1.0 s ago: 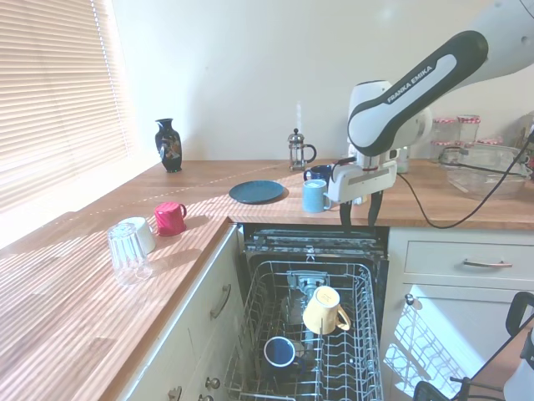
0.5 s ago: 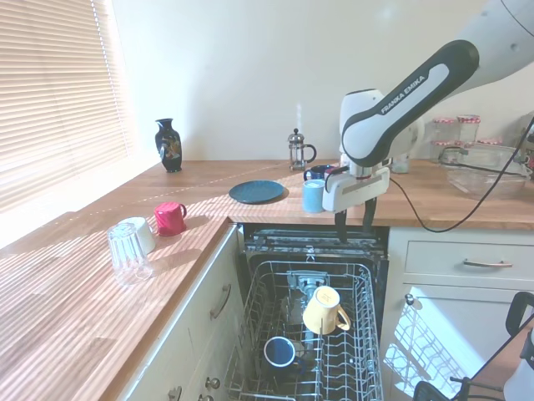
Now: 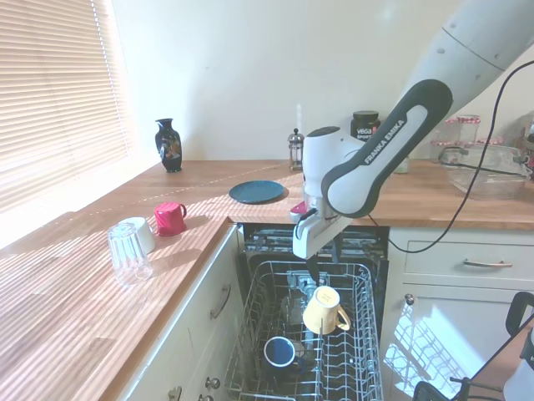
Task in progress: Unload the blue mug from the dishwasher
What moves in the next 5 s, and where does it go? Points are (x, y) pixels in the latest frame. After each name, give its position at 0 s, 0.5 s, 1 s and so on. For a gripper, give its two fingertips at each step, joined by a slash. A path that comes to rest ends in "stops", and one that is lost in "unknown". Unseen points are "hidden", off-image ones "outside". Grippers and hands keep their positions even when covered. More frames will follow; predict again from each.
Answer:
dark blue mug with white rim: (281, 358) (281, 358) (281, 358) (281, 358) (281, 358) (281, 358) (281, 358) (281, 357) (280, 357) (279, 357) (279, 339)
robot gripper: (316, 281)/(335, 261) (311, 328)/(327, 304) (310, 352)/(322, 326) (307, 372)/(315, 344) (297, 379)/(305, 352) (295, 379)/(304, 351) (291, 379)/(300, 353) (289, 378)/(296, 355) (289, 374)/(294, 358) (289, 371)/(292, 361) (288, 353)/(292, 344)

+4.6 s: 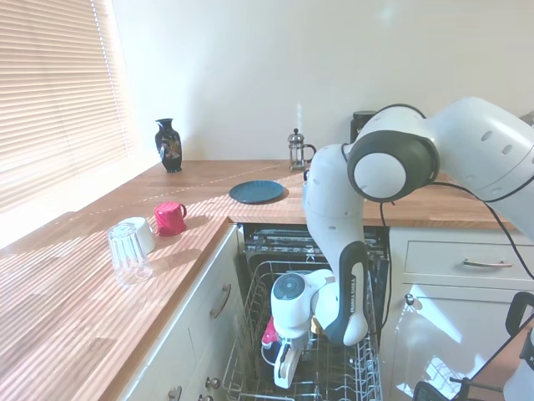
dark blue mug with white rim: (279, 357) (279, 334) (279, 312) (283, 269) (290, 212) (298, 201) (296, 197) stops
robot gripper: (289, 370)/(292, 362) (288, 348)/(292, 340) (287, 326)/(292, 319) (293, 283)/(298, 277) (302, 225)/(307, 221) (312, 214)/(316, 210) (308, 209)/(312, 206) (305, 207)/(310, 205) (304, 208)/(309, 205) (302, 208)/(308, 205) (299, 205)/(307, 200)

